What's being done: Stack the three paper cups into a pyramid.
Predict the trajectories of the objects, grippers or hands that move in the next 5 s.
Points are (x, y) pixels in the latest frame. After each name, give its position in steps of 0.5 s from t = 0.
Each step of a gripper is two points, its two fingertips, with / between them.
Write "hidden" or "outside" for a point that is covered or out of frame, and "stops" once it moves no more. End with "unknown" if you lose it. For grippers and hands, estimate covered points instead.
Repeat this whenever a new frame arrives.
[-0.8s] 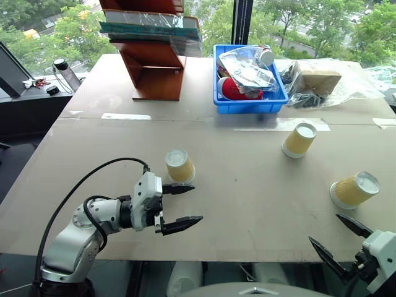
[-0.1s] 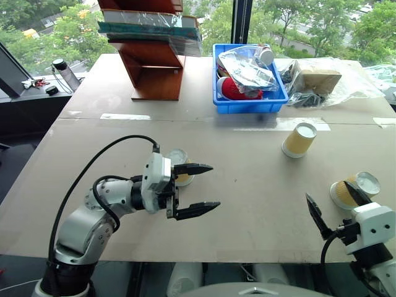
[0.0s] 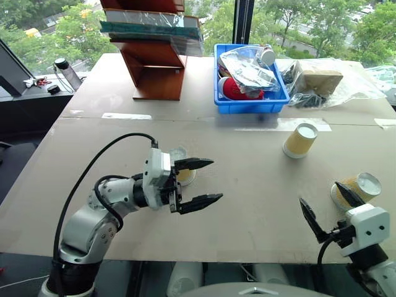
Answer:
yellow paper cup: (180, 167) (180, 167) (180, 167) (197, 168) (214, 170) (221, 172) (220, 173) stops
yellow paper cup: (354, 191) (354, 191) (354, 191) (354, 191) (354, 191) (354, 191) (354, 191) (354, 191) (354, 191) (354, 191) (340, 184)
left gripper: (214, 161)/(223, 194) (147, 149)/(166, 165) (171, 157)/(185, 175) (191, 158)/(202, 175) (210, 159)/(219, 175) (221, 155)/(227, 173) (225, 140)/(227, 164) (229, 126)/(228, 154) (229, 141)/(220, 179) (226, 154)/(216, 193) (223, 153)/(217, 192)
right gripper: (299, 197)/(335, 181) (266, 222)/(286, 185) (268, 226)/(288, 189) (269, 226)/(292, 192) (271, 226)/(296, 194) (279, 218)/(309, 191) (303, 201)/(339, 181) (327, 183)/(369, 171) (357, 189)/(392, 184) (350, 184)/(381, 188) (335, 178)/(361, 179)

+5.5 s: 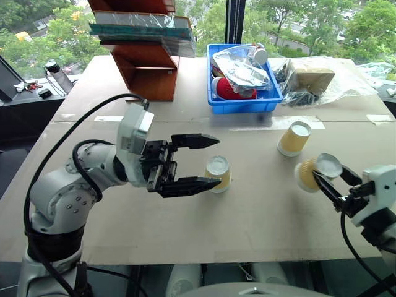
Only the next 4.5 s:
yellow paper cup: (317, 173) (278, 169) (254, 177) (248, 178) stops
yellow paper cup: (298, 140) (298, 140) (298, 140) (298, 140) (298, 140) (298, 140) (298, 140) (299, 139) (275, 146) (245, 155)
left gripper: (220, 141)/(222, 181) (200, 145)/(203, 179) (182, 161)/(184, 192) (177, 166)/(178, 198) (177, 167)/(178, 200) (183, 152)/(187, 183) (191, 145)/(196, 177) (192, 138)/(198, 168) (187, 145)/(192, 175) (180, 156)/(184, 185)
right gripper: (312, 171)/(335, 163) (274, 169)/(293, 156) (251, 177)/(265, 161) (246, 175)/(262, 156) (249, 170)/(268, 147) (283, 139)/(309, 122) (289, 132)/(314, 124) (292, 132)/(313, 126) (270, 144)/(287, 130) (240, 157)/(254, 134)

